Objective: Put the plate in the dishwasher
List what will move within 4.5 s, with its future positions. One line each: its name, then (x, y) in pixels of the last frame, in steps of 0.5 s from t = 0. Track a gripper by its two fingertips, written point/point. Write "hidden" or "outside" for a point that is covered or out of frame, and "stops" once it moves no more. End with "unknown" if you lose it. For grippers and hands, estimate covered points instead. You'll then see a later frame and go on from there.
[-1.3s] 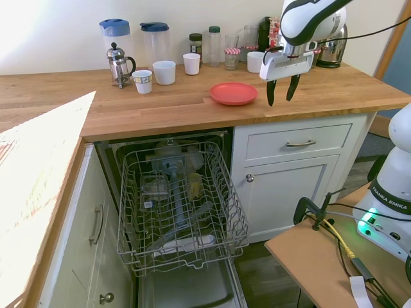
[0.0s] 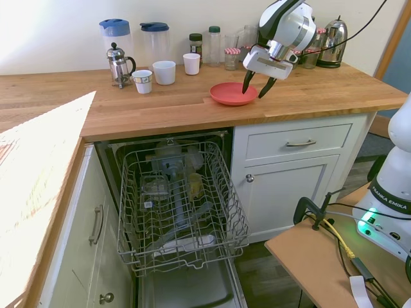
red plate: (234, 94) (233, 94) (231, 94) (229, 93) (207, 77) (172, 108) (157, 161) (159, 197) hidden (181, 218)
gripper: (262, 96)/(246, 92) (258, 96)/(243, 91) (255, 96)/(248, 93) (251, 93)/(250, 92) (231, 52)/(231, 52) (175, 76)/(175, 76) (160, 135)/(160, 135) (147, 166)/(147, 166) (152, 185)/(152, 185) (166, 197)/(166, 197)

